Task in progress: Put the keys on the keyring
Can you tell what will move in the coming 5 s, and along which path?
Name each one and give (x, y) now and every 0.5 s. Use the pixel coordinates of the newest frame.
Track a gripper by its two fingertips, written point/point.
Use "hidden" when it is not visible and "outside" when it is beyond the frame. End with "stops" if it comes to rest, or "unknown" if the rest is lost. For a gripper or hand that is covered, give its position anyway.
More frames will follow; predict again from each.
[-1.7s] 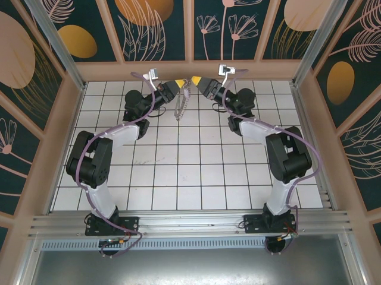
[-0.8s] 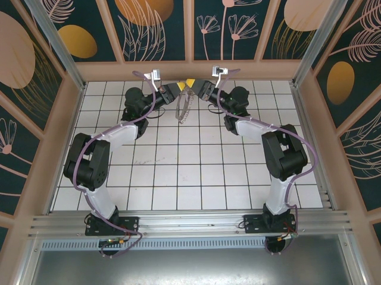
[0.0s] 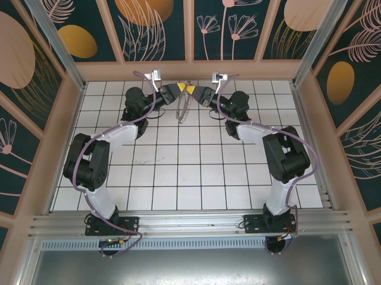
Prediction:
robot's right gripper: (188, 87)/(189, 88) (195, 85)/(196, 85) (193, 86)/(194, 86) (192, 86)/(193, 86) (194, 86)/(195, 87) (195, 88)/(196, 88) (194, 89)/(195, 89) (201, 88)/(203, 88) (196, 88)/(198, 88) (195, 88)/(196, 88) (195, 89)/(195, 89)

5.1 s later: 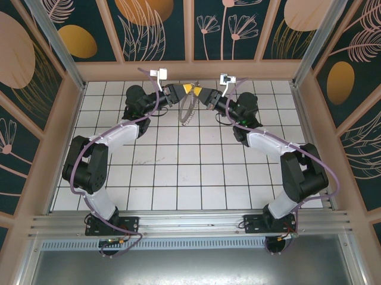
large metal keyring holder: (189, 106) (190, 109) (192, 110) (194, 112) (195, 113) (197, 113) (198, 113) (198, 112) (201, 109) (205, 103) (199, 110)
key with lilac tag: (194, 96) (196, 99) (197, 100) (198, 102) (199, 102) (200, 103) (201, 102) (201, 102) (202, 98) (204, 93) (202, 102)
robot's left gripper: (190, 86)/(190, 86) (193, 89)/(193, 89) (195, 92)/(195, 92) (197, 92)/(197, 92) (197, 92)/(197, 92) (198, 93)/(198, 93) (199, 93)/(199, 93) (199, 92)/(199, 92) (198, 89)/(199, 91) (188, 76)/(193, 82) (188, 81)/(192, 86)
robot's right gripper: (195, 89)/(195, 89) (200, 93)/(202, 93) (207, 95)/(210, 93) (202, 95)/(204, 94) (202, 95)/(204, 94) (204, 94)/(206, 92) (202, 94)/(203, 92) (201, 93)/(202, 93) (204, 91)/(204, 91) (205, 84)/(205, 84) (201, 93)/(201, 93)

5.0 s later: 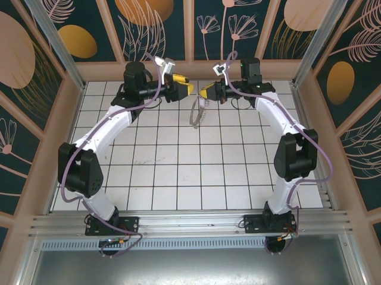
large metal keyring holder: (199, 110) (193, 113) (195, 110) (195, 109) (196, 108) (197, 107) (197, 106) (197, 105) (196, 105) (196, 106) (186, 106)
key with lilac tag: (202, 102) (201, 100) (201, 99) (201, 98) (201, 98) (200, 97) (200, 96) (200, 95) (197, 94) (195, 93) (193, 93)
robot's left gripper: (188, 81)/(192, 86) (192, 87)/(195, 90) (194, 85)/(196, 88) (195, 88)/(196, 90) (196, 87)/(196, 88) (197, 88)/(197, 88) (197, 90)/(197, 90) (195, 85)/(195, 85) stops
robot's right gripper: (201, 93)/(201, 93) (200, 93)/(200, 93) (200, 91)/(200, 91) (200, 90)/(200, 90) (200, 89)/(200, 89) (200, 89)/(200, 89) (201, 91)/(202, 89) (212, 94)/(215, 91) (199, 98)/(203, 95) (198, 95)/(200, 93) (194, 95)/(194, 95)

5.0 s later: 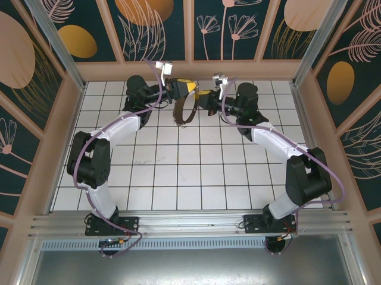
large metal keyring holder: (186, 106) (186, 104) (187, 105) (196, 102) (196, 99) (193, 100) (191, 102) stops
robot's right gripper: (194, 96)/(194, 96) (189, 99)/(189, 99) (209, 99)/(213, 96) (214, 80)/(218, 78) (205, 79)/(206, 77) (195, 81)/(196, 81) (189, 90)/(190, 89) (205, 85)/(207, 83) (200, 80)/(201, 79) (199, 78)/(200, 78) (196, 79)/(196, 78)

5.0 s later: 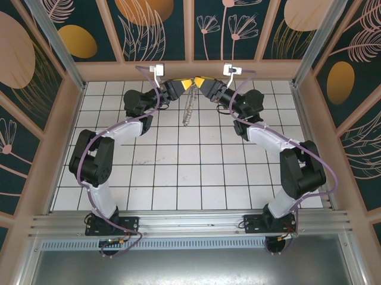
large metal keyring holder: (190, 103) (189, 104) (189, 105) (189, 105) (193, 105) (194, 104) (193, 104) (193, 107) (194, 110) (199, 115) (194, 112)
key with lilac tag: (193, 91) (192, 91) (192, 92) (191, 92) (197, 94) (201, 94) (202, 94) (202, 96) (201, 98) stops
robot's left gripper: (190, 81)/(190, 82) (190, 82)/(190, 82) (191, 82)/(191, 82) (191, 82)/(191, 82) (191, 80)/(191, 81) (188, 70)/(191, 73) (191, 77)/(193, 79) (192, 86)/(194, 87) (193, 88)/(195, 89) (195, 90)/(196, 91) (198, 91)/(198, 92)
robot's right gripper: (196, 79)/(196, 78) (195, 79)/(196, 78) (195, 81)/(196, 79) (193, 84)/(194, 83) (195, 83)/(195, 83) (202, 82)/(202, 82) (200, 92)/(200, 92) (200, 95)/(200, 95) (200, 93)/(200, 93) stops

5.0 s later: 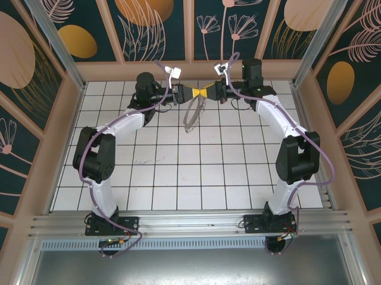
large metal keyring holder: (194, 112) (198, 107) (198, 106) (198, 104) (197, 103) (193, 103) (190, 103) (192, 102) (194, 101) (197, 100) (190, 99)
key with lilac tag: (202, 99) (204, 97) (202, 96) (201, 94) (200, 93) (199, 93) (198, 93) (198, 92) (199, 90) stops
robot's left gripper: (198, 91)/(198, 92) (199, 90)/(199, 90) (198, 84)/(198, 84) (198, 84)/(198, 84) (199, 84)/(199, 84) (199, 85)/(199, 85) (199, 86)/(199, 86) (200, 84)/(200, 84) (198, 80)/(198, 80) stops
robot's right gripper: (201, 92)/(201, 92) (204, 92)/(206, 90) (216, 95)/(221, 92) (202, 98)/(208, 94) (202, 91)/(202, 91) (197, 96)/(197, 96) (193, 98)/(194, 97) (212, 97)/(216, 94) (215, 80)/(217, 79) (211, 76)/(211, 76) (205, 78)/(205, 78)

